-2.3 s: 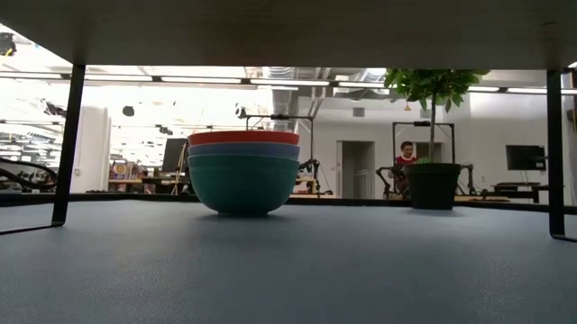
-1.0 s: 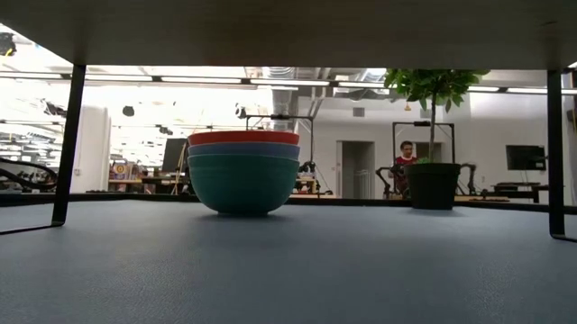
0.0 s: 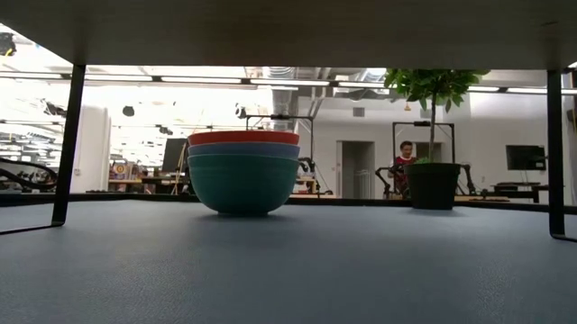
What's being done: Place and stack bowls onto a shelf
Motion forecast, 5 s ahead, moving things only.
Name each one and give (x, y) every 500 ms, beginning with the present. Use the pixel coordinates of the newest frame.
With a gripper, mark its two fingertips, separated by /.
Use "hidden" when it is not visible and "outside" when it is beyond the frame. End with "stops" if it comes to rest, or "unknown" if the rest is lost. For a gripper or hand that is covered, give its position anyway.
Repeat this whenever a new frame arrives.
red bowl: (243, 162) (243, 162) (243, 162) (243, 162) (243, 162) (247, 161) (260, 146) (256, 103) hidden hidden hidden
blue bowl: (243, 173) (243, 173) (243, 173) (243, 173) (243, 173) (246, 172) (259, 168) (263, 170) stops
teal bowl: (243, 185) (243, 185) (243, 185) (243, 185) (243, 185) (246, 184) (258, 180) (263, 185) stops
right gripper: outside outside outside (291, 81)/(283, 77) (282, 122)/(271, 117) (291, 146)/(279, 140) (285, 134)/(280, 130) (270, 93)/(266, 88) outside outside outside

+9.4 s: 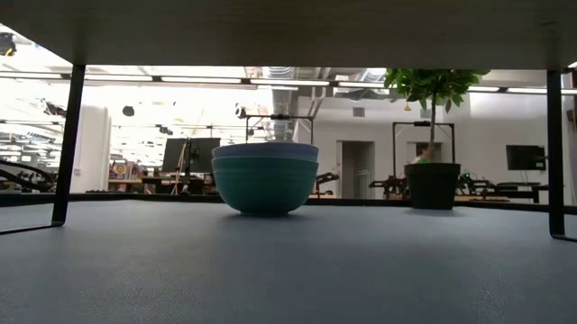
blue bowl: (265, 173) (265, 173) (265, 173) (265, 173) (265, 173) (265, 173) (265, 173) (265, 173) (263, 164) (259, 132) (253, 93)
left gripper: outside outside outside outside outside (231, 91)/(241, 95) (241, 133)/(251, 137) (231, 161)/(243, 157) (236, 146)/(244, 144) (240, 110)/(245, 108) (242, 69)/(247, 67)

